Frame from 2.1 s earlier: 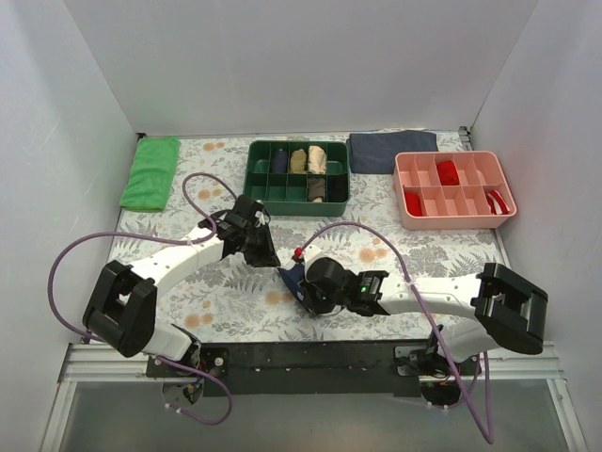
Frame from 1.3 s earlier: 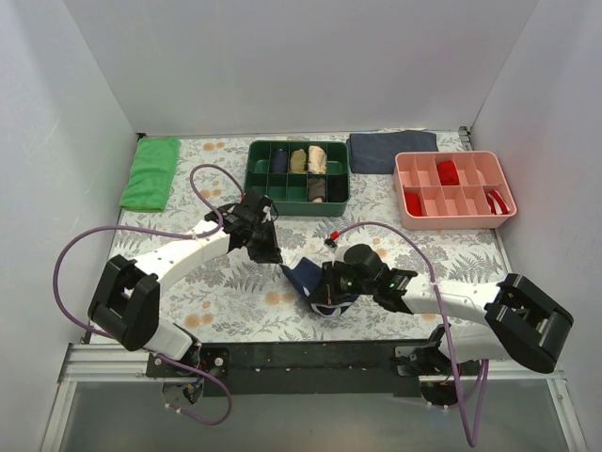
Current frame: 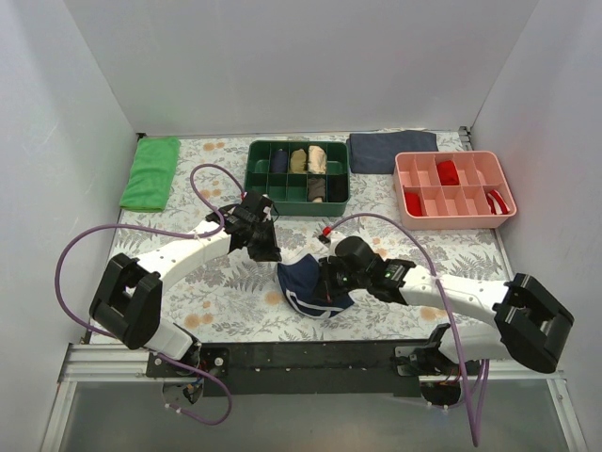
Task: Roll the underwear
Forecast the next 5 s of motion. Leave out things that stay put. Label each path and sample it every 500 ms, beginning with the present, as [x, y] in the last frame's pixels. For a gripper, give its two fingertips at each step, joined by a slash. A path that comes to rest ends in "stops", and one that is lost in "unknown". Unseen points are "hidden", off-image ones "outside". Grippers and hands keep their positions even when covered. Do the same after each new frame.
navy underwear with white trim: [311, 284] [311, 284] [311, 284] [309, 286] [306, 288] [304, 288] [302, 289] stops
robot's right gripper: [312, 294]/[312, 294] [314, 292]/[314, 292] [310, 290]/[310, 290] [307, 302]/[307, 302] [303, 290]/[303, 290] [302, 300]/[302, 300] [297, 304]/[297, 304] [298, 293]/[304, 290] [266, 295]/[283, 285] [278, 296]/[295, 288] [272, 296]/[290, 289]

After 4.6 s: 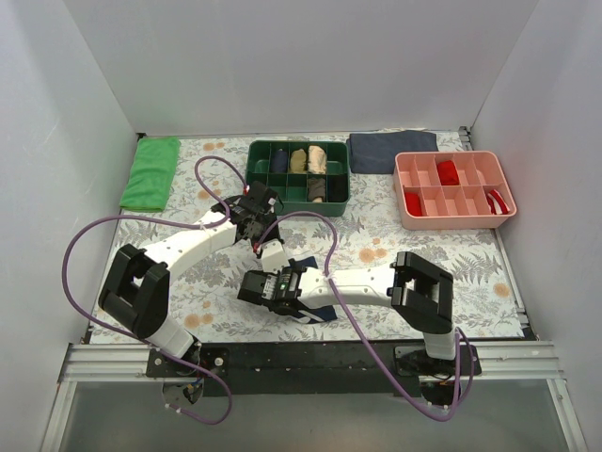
robot's left gripper: [280, 252]/[284, 251] [280, 252]/[284, 251] [280, 251]/[284, 250] [279, 249]/[284, 248] [280, 247]/[284, 246] [258, 244]/[270, 239] [248, 260]/[266, 254] [250, 259]/[267, 253] [254, 258]/[270, 252] [263, 274]/[276, 270] [260, 266]/[273, 260]
robot's right gripper: [278, 295]/[296, 288] [271, 295]/[289, 288] [267, 293]/[281, 287] [272, 290]/[282, 286] [277, 286]/[277, 286] [280, 289]/[293, 285] [314, 281]/[315, 281] [321, 306]/[321, 306] [338, 295]/[338, 295] [327, 282]/[327, 282] [313, 284]/[317, 283]

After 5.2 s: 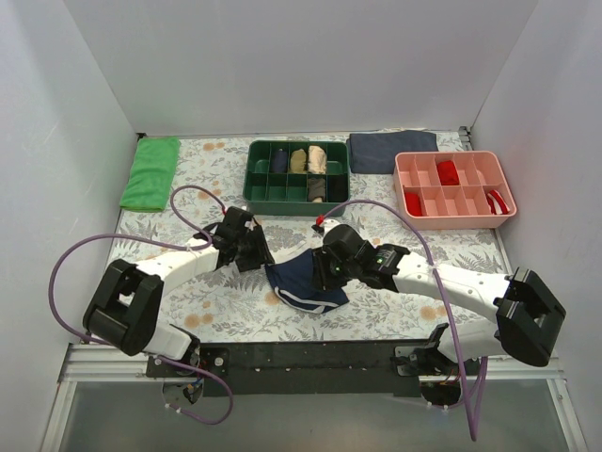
robot's left gripper: [260, 266]/[273, 261] [264, 261]/[274, 257] [262, 261]/[274, 257] [263, 261]/[273, 258] [267, 261]/[270, 260] [267, 261]/[270, 260] [270, 252]/[272, 251] [267, 259]/[269, 258] stops
robot's right gripper: [311, 285]/[316, 283] [310, 287]/[316, 285] [309, 288]/[315, 286] [308, 288]/[314, 286] [308, 288]/[315, 286] [307, 291]/[315, 288] [280, 304]/[296, 292] [264, 298]/[280, 285] [277, 301]/[291, 290] [274, 296]/[284, 287] [278, 292]/[284, 286]

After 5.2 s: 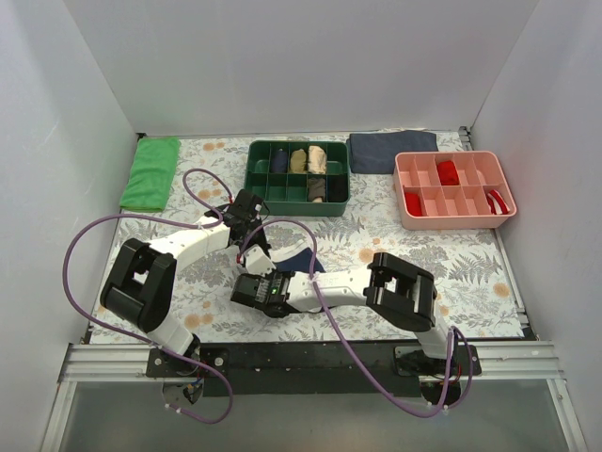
navy underwear with white trim: [300, 279] [301, 279] [312, 283] [320, 287] [321, 287] [323, 288] stops
robot's left gripper: [267, 257]/[269, 257] [268, 257]/[270, 256] [272, 262]/[275, 261] [288, 253]/[290, 253] [296, 256]/[299, 256] [299, 258]/[302, 257] [291, 252]/[299, 251] [278, 252]/[288, 251] [258, 249]/[268, 246] stops
robot's right gripper: [280, 289]/[285, 285] [285, 288]/[285, 288] [292, 297]/[292, 297] [306, 294]/[306, 294] [319, 294]/[319, 294] [323, 292]/[323, 292] [325, 297]/[325, 297] [319, 281]/[329, 278] [308, 262]/[321, 261] [306, 266]/[320, 266] [305, 267]/[318, 266]

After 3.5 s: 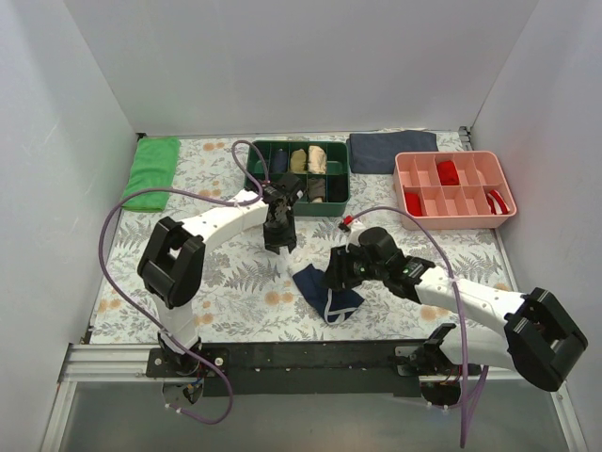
robot's left gripper: [278, 252]/[288, 251] [258, 249]/[268, 246] [260, 249]/[270, 246] [260, 249]/[270, 247] [261, 250]/[270, 248] [260, 254]/[269, 251] [259, 255]/[269, 253] [260, 256]/[269, 254] [260, 256]/[270, 253] [263, 257]/[273, 255] [271, 257]/[280, 254]
robot's right gripper: [319, 281]/[329, 278] [308, 262]/[321, 261] [306, 266]/[320, 266] [305, 267]/[318, 266] [304, 267]/[314, 267] [303, 270]/[310, 269] [304, 270]/[304, 270] [300, 275]/[300, 275] [304, 273]/[304, 273] [306, 262]/[306, 262] [311, 262]/[312, 262]

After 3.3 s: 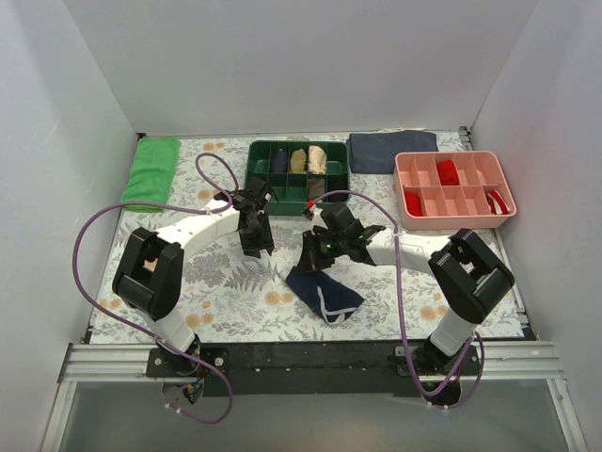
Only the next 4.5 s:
robot's left gripper: [260, 256]/[269, 254] [260, 256]/[270, 254] [262, 256]/[272, 253] [265, 257]/[275, 255] [275, 258]/[285, 256] [285, 258]/[295, 255] [302, 261]/[309, 259] stops
robot's right gripper: [297, 271]/[297, 271] [304, 277]/[304, 277] [304, 269]/[304, 269] [310, 263]/[310, 263] [308, 261]/[312, 259] [314, 251]/[318, 250] [322, 283]/[333, 283] [314, 286]/[325, 286] [316, 293]/[327, 292] [311, 300]/[322, 298]

